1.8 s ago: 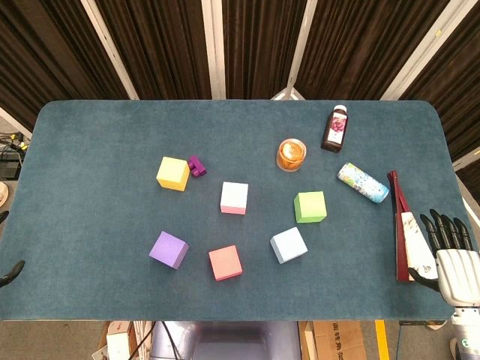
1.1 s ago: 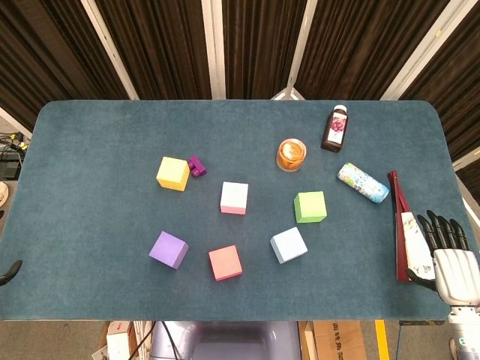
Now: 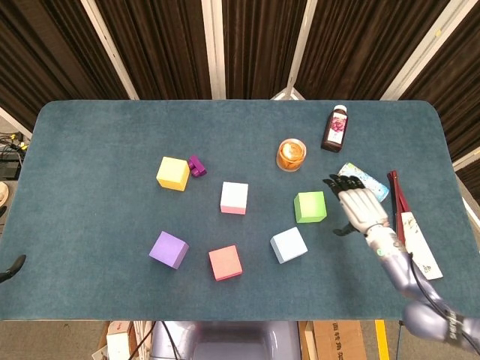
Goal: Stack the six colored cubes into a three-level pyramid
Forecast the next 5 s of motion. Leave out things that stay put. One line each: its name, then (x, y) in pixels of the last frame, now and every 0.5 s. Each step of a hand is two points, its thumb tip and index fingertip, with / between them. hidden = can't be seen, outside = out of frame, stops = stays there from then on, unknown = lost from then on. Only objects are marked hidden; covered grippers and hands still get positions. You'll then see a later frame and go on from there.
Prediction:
green cube: (310, 207) (310, 207) (309, 207) (309, 207) (308, 207) (297, 203) (283, 198) (268, 197) (265, 198) (262, 200) (261, 200)
left robot hand: (24, 256)/(5, 207) (25, 255)/(6, 206) (25, 253)/(7, 205) (26, 253)/(8, 204) (27, 253)/(9, 205) (23, 251)/(4, 203) (17, 249)/(0, 201) (12, 248)/(0, 201) stops
right robot hand: (335, 231)/(324, 180) (320, 228)/(312, 185) (311, 225)/(305, 189) (311, 222)/(306, 190) (311, 220)/(306, 190) (298, 216)/(295, 185) (283, 212)/(282, 181) (266, 210)/(268, 178) (263, 210)/(265, 180) (261, 212)/(262, 182) (260, 212)/(261, 182)

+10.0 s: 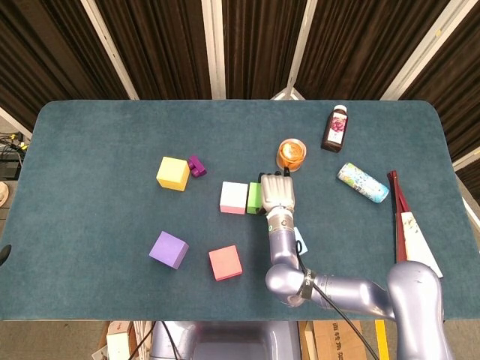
left robot hand: (10, 246)/(0, 199) (9, 246)/(0, 199) (9, 246)/(0, 199) (10, 246)/(0, 199) (10, 246)/(0, 198) (14, 246)/(0, 198) (45, 244)/(37, 191) (82, 221)/(86, 169) (118, 201)/(127, 151) (142, 189)/(152, 147) (159, 187)/(168, 149)
right robot hand: (257, 211)/(259, 181) (257, 213)/(259, 182) (257, 213)/(258, 182) (257, 214)/(258, 179) (259, 213)/(261, 169) (308, 205)/(320, 151) (382, 229)/(402, 175) (387, 257)/(400, 205) (384, 263)/(397, 213) (388, 262)/(402, 213) (392, 261)/(407, 212)

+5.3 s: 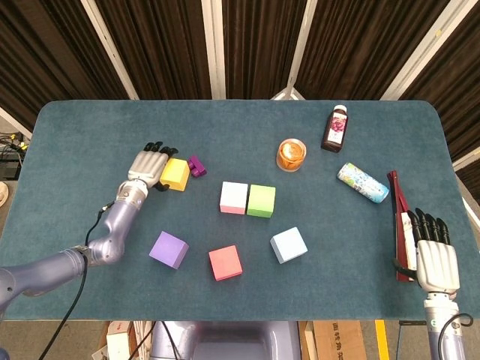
yellow cube: (173, 173) (174, 173) (174, 174) (180, 178) (196, 189) (204, 192) (207, 193) (208, 194) (210, 195) stops
left robot hand: (168, 186)/(177, 151) (174, 185)/(183, 156) (176, 186)/(183, 158) (182, 189)/(190, 162) (196, 201)/(207, 173) (205, 204)/(214, 176) (208, 205)/(218, 177) (210, 206)/(219, 177) (213, 207)/(222, 178) stops
right robot hand: (394, 260)/(409, 211) (394, 259)/(409, 211) (395, 259)/(411, 210) (396, 258)/(413, 210) (398, 257)/(419, 209) (401, 257)/(423, 209) stops

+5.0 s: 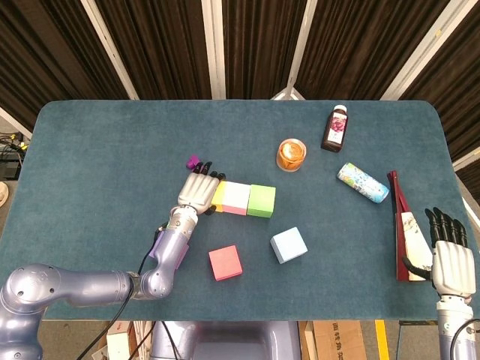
light blue cube: (289, 245) (289, 245) (289, 245) (289, 245) (289, 245) (289, 245) (289, 245) (289, 245) (289, 245) (295, 237) (305, 226)
left robot hand: (215, 208)/(224, 178) (215, 208)/(228, 171) (196, 204)/(208, 161) (99, 211)/(95, 161) (59, 228)/(45, 181) (49, 230)/(27, 184) (49, 230)/(26, 184) (50, 229)/(26, 184) (49, 227)/(24, 182) (45, 226)/(21, 182) (40, 225)/(17, 182)
right robot hand: (403, 258)/(426, 209) (403, 258)/(426, 210) (398, 261)/(417, 212) (373, 266)/(382, 215) (334, 266)/(329, 218) (296, 263)/(281, 222) (291, 259)/(278, 224) (291, 259)/(280, 227) (291, 259)/(282, 229) (297, 252)/(290, 220) (305, 240)/(302, 207)

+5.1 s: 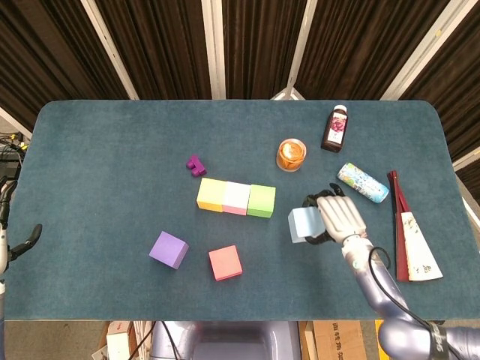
light blue cube: (307, 224) (282, 197) (263, 188) (251, 186) (249, 185) (250, 188) stops
left robot hand: (40, 225)/(17, 182) (35, 223)/(10, 180) (32, 221)/(6, 178) (30, 220)/(3, 177) stops
right robot hand: (306, 238)/(304, 205) (277, 209)/(279, 177) (256, 199)/(260, 169) (244, 196)/(249, 166) (242, 196)/(247, 166) (243, 198)/(248, 169) stops

